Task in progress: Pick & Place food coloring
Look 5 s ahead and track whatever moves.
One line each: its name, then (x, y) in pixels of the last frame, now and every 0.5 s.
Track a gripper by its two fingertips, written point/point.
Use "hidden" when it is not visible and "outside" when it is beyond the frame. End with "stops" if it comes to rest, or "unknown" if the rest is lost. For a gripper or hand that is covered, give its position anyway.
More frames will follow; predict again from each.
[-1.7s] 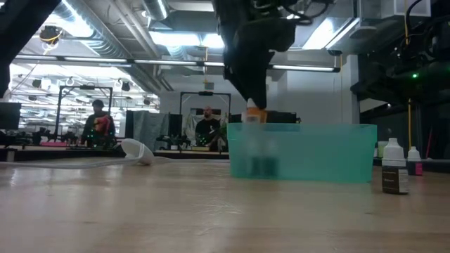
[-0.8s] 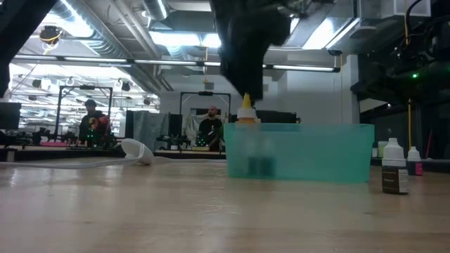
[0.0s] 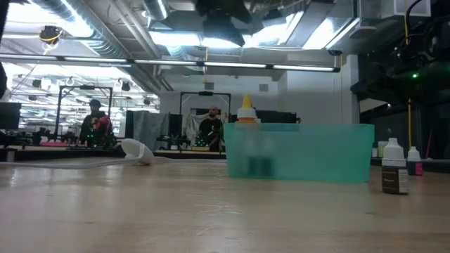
robot's left gripper: (247, 47)/(253, 25) (182, 48)/(192, 38) (132, 52)/(147, 47) (124, 57)/(133, 49) (123, 75)/(130, 66) (121, 87)/(130, 81) (120, 95)/(130, 91) stops
robot's right gripper: (354, 96)/(375, 103) (354, 96)/(375, 103) (354, 96)/(375, 103) (354, 96)/(375, 103) (354, 95)/(375, 103) (354, 95)/(375, 103) (354, 96)/(375, 103) (354, 96)/(375, 103) (354, 96)/(375, 103) (352, 93)/(370, 102) (356, 60)/(377, 69)

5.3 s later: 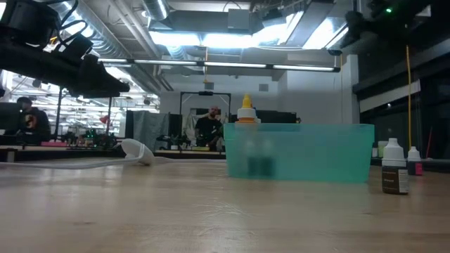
robot's right gripper: (346, 53)/(368, 59) (348, 67)/(376, 66) (334, 66)/(364, 67) (311, 67)/(340, 67) (294, 71)/(320, 70) (293, 100)/(318, 96) (296, 132)/(322, 129) (300, 157)/(327, 155) (298, 160)/(324, 159) (301, 160)/(318, 160) (303, 160)/(315, 160)

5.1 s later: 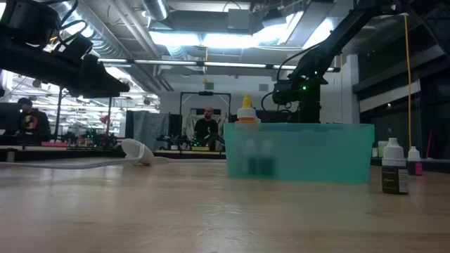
red-labelled food coloring bottle: hidden hidden hidden (298, 77) (296, 80) (296, 106) (292, 131) (287, 151) (285, 158) stops
robot's right gripper: (304, 160)/(314, 160) (302, 152)/(307, 152) (295, 106)/(299, 106) (299, 74)/(301, 75) (293, 74)/(292, 75) (297, 105)/(296, 106) (290, 130)/(289, 130) (282, 155)/(282, 154) (282, 155)/(281, 154) (285, 149)/(284, 149) (265, 84)/(266, 88)

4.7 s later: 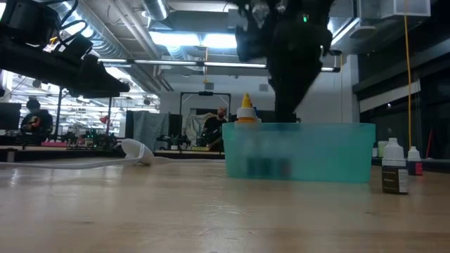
robot's right gripper: (278, 129)/(278, 130) (255, 56)/(257, 64) (256, 52)/(273, 57) (277, 83)/(295, 84) (291, 121)/(309, 121) (299, 147)/(318, 146) (298, 156)/(316, 155) (302, 156)/(312, 156) (306, 151)/(309, 151) (304, 117)/(307, 117) (318, 91)/(321, 92)

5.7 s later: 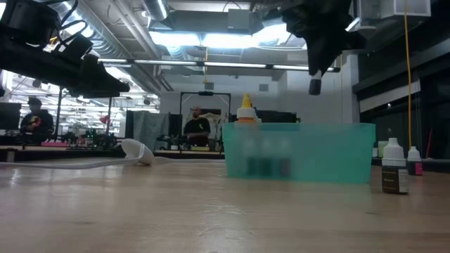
dark food coloring bottle: (316, 82) (308, 112) (303, 137) (300, 154) (301, 159) stops
robot's right gripper: (317, 76)/(321, 78) (309, 109)/(314, 110) (301, 137)/(306, 137) (297, 146)/(302, 146) (296, 149)/(303, 149) (296, 149)/(306, 149) (290, 105)/(299, 107) (258, 69)/(275, 72) (271, 80)/(289, 80) (274, 113)/(291, 114) (272, 142)/(288, 143)

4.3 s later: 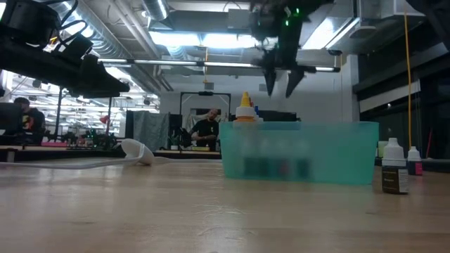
crimson-labelled food coloring bottle: hidden hidden hidden hidden hidden (274, 115) (266, 66) (280, 63) (319, 79) (331, 111) (328, 139)
robot's right gripper: (273, 97)/(290, 98) (273, 131)/(289, 132) (272, 152)/(288, 152) (274, 154)/(285, 154) (280, 154)/(282, 154) (275, 114)/(278, 114) (269, 62)/(271, 63) (271, 49)/(274, 50) (313, 66)/(315, 68) (329, 104)/(331, 105) (324, 131)/(326, 131)

